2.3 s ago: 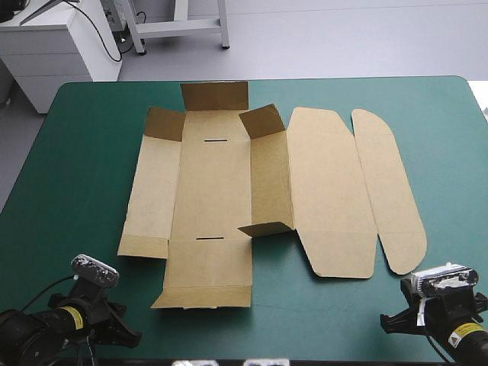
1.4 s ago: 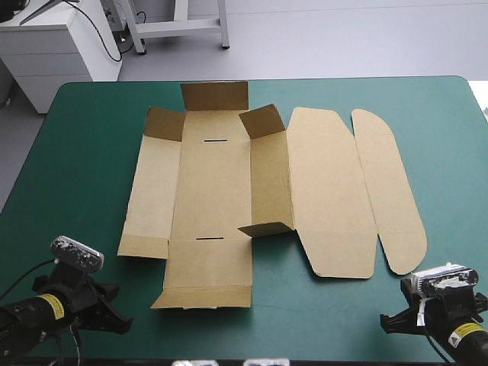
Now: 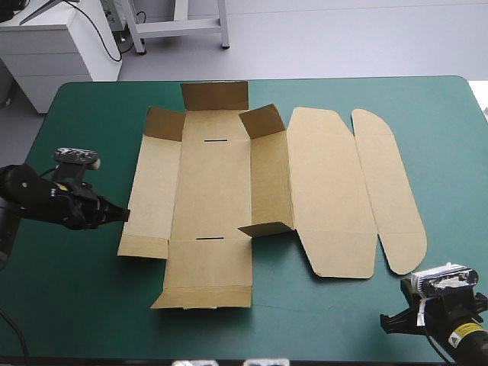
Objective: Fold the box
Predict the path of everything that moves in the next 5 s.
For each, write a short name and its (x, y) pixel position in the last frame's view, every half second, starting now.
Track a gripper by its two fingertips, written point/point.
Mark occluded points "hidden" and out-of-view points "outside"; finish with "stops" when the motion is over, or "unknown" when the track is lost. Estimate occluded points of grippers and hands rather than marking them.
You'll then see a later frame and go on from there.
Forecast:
brown cardboard box: (268, 194) (268, 194) (268, 194) (268, 194) (268, 194) (268, 194) (268, 194) (270, 194) (273, 192) (274, 184) (270, 155)
left gripper: (97, 198)/(99, 201) (98, 200)/(99, 204) (102, 204)/(101, 209) (109, 207)/(103, 213) (118, 204)/(102, 214) (132, 204)/(111, 218) (150, 210)/(131, 222) (162, 211)/(147, 219) (167, 211)/(159, 215) (166, 200)/(163, 203) (165, 154)/(164, 156)

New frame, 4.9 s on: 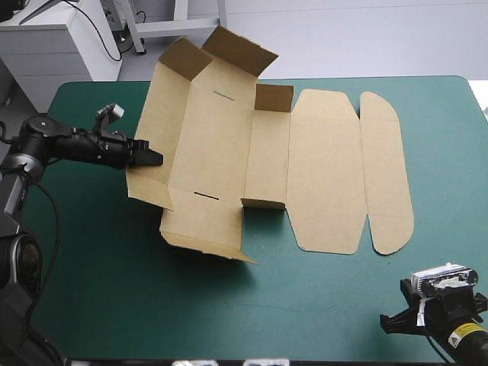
brown cardboard box: (266, 155) (289, 162) (271, 217) (280, 236) (272, 245) (247, 253) stops
left gripper: (162, 159)/(161, 162) (183, 129)/(181, 127) (191, 132)/(190, 128) (211, 144)/(210, 140) (207, 152)/(206, 148) (204, 158)/(204, 154) (200, 146)/(200, 141) (205, 155)/(205, 151) stops
right gripper: (401, 284)/(406, 280) (401, 284)/(406, 280) (401, 284)/(405, 280) (396, 282)/(400, 278) (398, 274)/(402, 270) (397, 274)/(401, 270) (389, 256)/(392, 251) (379, 184)/(382, 179) (366, 125)/(368, 122) (355, 132)/(358, 128) (345, 138)/(348, 135)

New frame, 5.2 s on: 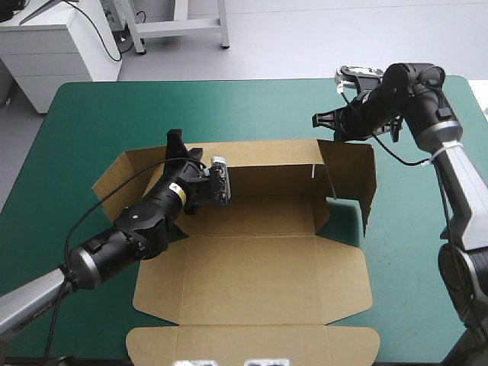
left gripper: (201, 155)/(201, 150) (201, 154)/(201, 149) (201, 154)/(201, 149) (202, 153)/(202, 149) (203, 153)/(203, 149) (203, 153)/(203, 149) (204, 153)/(204, 148) (205, 154)/(205, 149) (206, 155)/(206, 150) (207, 156)/(207, 152) (212, 159)/(211, 154)
right gripper: (340, 141)/(343, 138) (338, 156)/(341, 152) (338, 171)/(340, 167) (332, 183)/(334, 179) (324, 188)/(326, 182) (325, 199)/(326, 195) (310, 214)/(312, 210) (303, 213)/(305, 208) (306, 205)/(309, 201) (311, 198)/(315, 194) (313, 194)/(319, 190)

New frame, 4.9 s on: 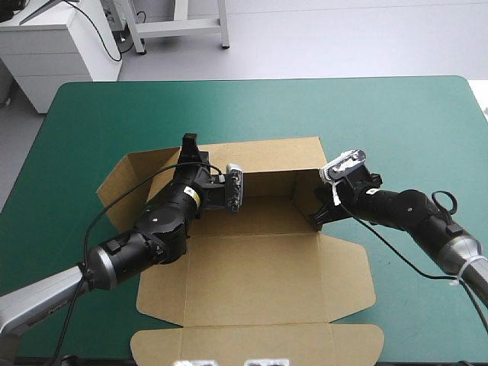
brown cardboard box: (242, 253) (248, 260) (249, 263) (249, 265) (249, 265) (254, 261) (259, 259) (264, 257) (268, 256) stops
left gripper: (208, 157)/(208, 153) (223, 171)/(223, 153) (239, 184)/(238, 162) (250, 198)/(252, 173) (247, 191)/(250, 179) (178, 165)/(176, 160) (105, 151)/(107, 154) (99, 147)/(100, 151) (98, 145)/(100, 148) stops
right gripper: (314, 193)/(319, 189) (310, 195)/(316, 191) (309, 195)/(316, 191) (309, 195)/(315, 191) (309, 195)/(315, 191) (314, 194)/(321, 190) (325, 191)/(331, 188) (326, 189)/(332, 187) (326, 188)/(333, 186) (324, 182)/(333, 180) (319, 172)/(332, 171)

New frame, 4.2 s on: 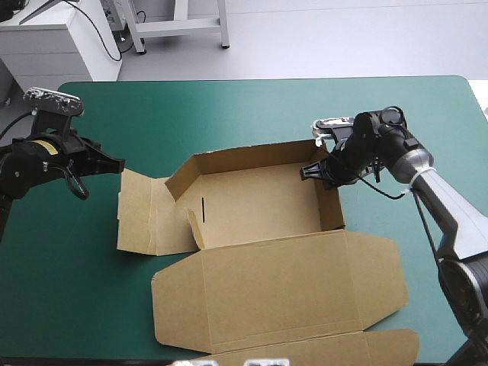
brown cardboard box: (271, 255) (270, 254) (269, 254) (269, 253) (269, 253) (269, 253) (269, 253) (267, 246) (282, 230) (291, 222) (296, 219)
left gripper: (98, 144)/(100, 147) (97, 144)/(99, 147) (96, 143)/(98, 147) (95, 143)/(98, 146) (95, 143)/(98, 146) (95, 143)/(98, 146) (95, 143)/(98, 146) (95, 143)/(97, 146) (92, 144)/(94, 147) (70, 153)/(72, 157) (117, 164)/(118, 167)
right gripper: (326, 188)/(333, 185) (322, 177)/(333, 176) (317, 167)/(332, 167) (317, 183)/(333, 180) (314, 193)/(340, 190) (316, 199)/(338, 196) (321, 202)/(330, 200) (324, 186)/(332, 184) (353, 163)/(360, 161) (369, 157)/(376, 155) (374, 155)/(382, 153)

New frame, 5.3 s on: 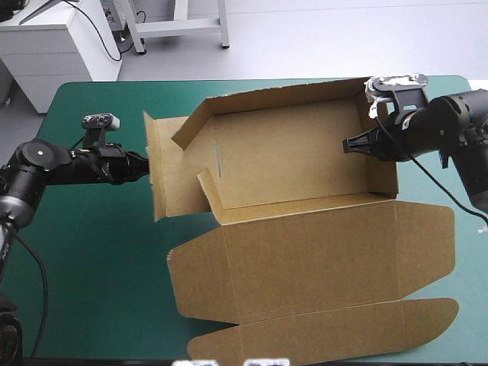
brown cardboard box: (299, 219) (299, 220) (292, 221) (290, 222) (290, 222) (291, 222) (283, 219) (275, 216) (267, 225) (262, 237) (262, 243)
left gripper: (154, 163)/(154, 167) (166, 161)/(166, 165) (182, 149)/(182, 153) (195, 143)/(195, 148) (208, 143)/(208, 148) (217, 147)/(216, 152) (210, 150)/(206, 152) (203, 153)/(195, 152) (200, 161)/(193, 160) (202, 171)/(195, 170) (205, 180)/(199, 178)
right gripper: (374, 155)/(381, 153) (371, 156)/(378, 154) (361, 156)/(369, 155) (358, 156)/(365, 155) (358, 156)/(366, 154) (358, 155)/(366, 153) (353, 155)/(361, 154) (349, 155)/(356, 154) (339, 166)/(346, 165) (331, 179)/(338, 178) (328, 189)/(335, 186)

